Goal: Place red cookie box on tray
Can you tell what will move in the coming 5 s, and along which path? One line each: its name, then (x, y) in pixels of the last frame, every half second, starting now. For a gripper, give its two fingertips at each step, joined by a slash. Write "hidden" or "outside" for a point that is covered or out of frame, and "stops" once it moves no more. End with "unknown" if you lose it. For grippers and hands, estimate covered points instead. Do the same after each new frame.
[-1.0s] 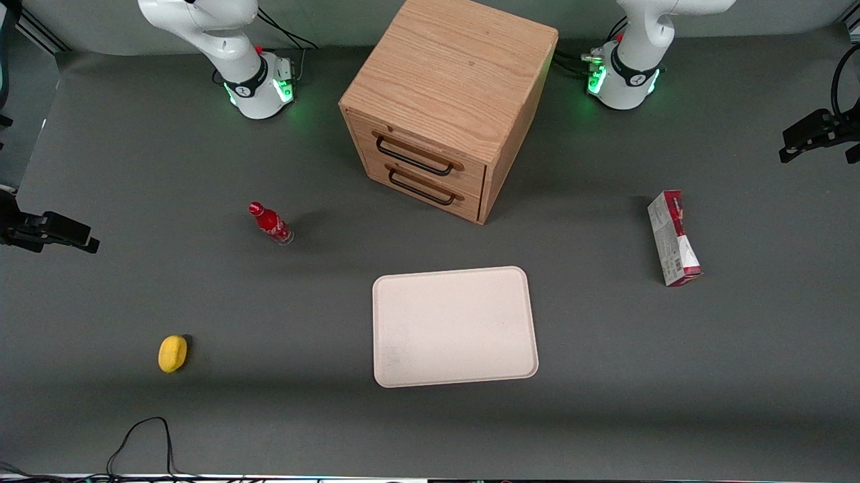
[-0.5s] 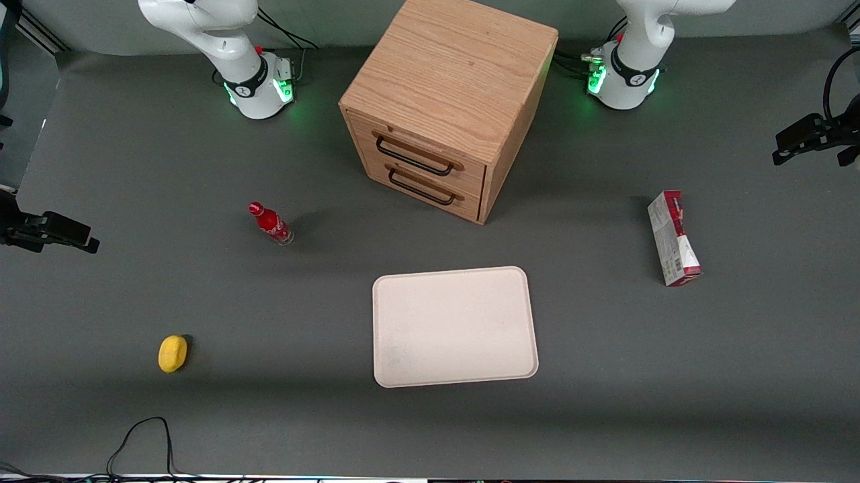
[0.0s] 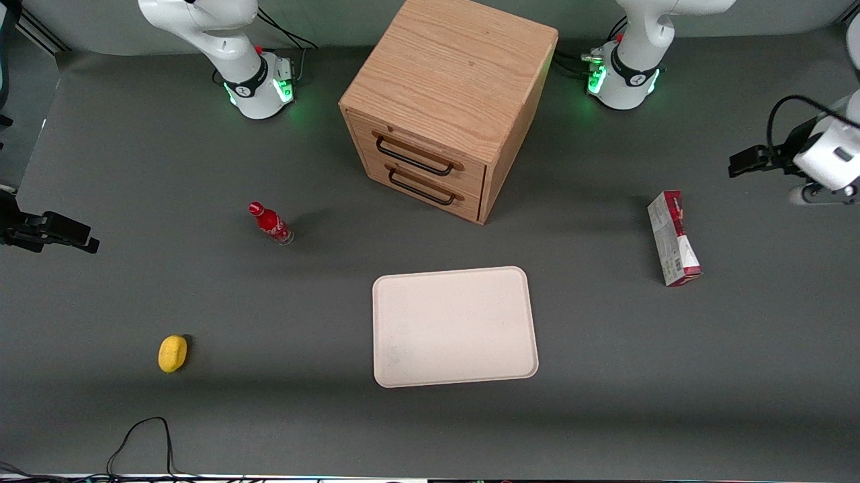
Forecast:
red and white cookie box: (675, 237) (675, 237) (675, 237) (675, 237) (676, 237) (686, 227) (698, 216) (703, 208) (635, 240) (567, 272) (517, 299)
right gripper: (787, 196)/(814, 193) (730, 215)/(757, 212) (694, 222)/(721, 220) (684, 228)/(706, 225) (673, 233)/(692, 230) (686, 224)/(705, 222) (702, 215)/(720, 213) (711, 208)/(730, 206) (638, 239)/(656, 238) (566, 271)/(583, 270) (511, 298)/(527, 297)

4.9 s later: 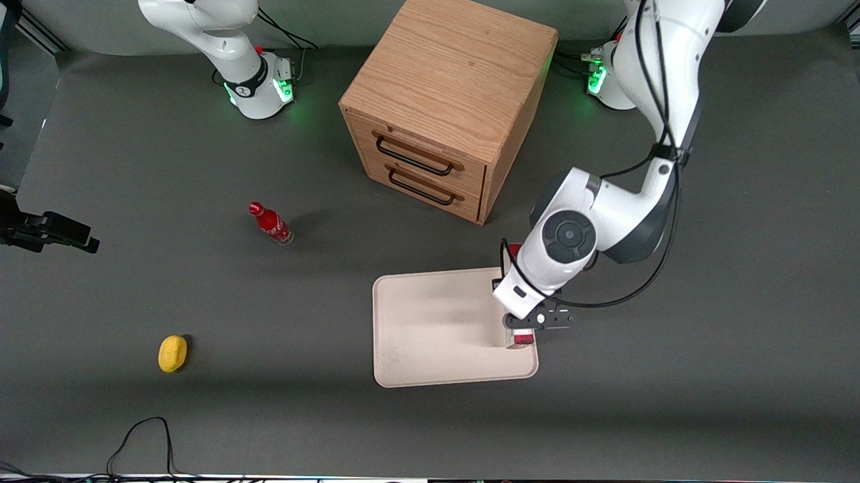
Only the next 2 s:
right gripper: (511, 295)/(527, 294) (512, 307)/(529, 305) (573, 281)/(594, 279) (676, 229)/(705, 227) (761, 186)/(795, 184)

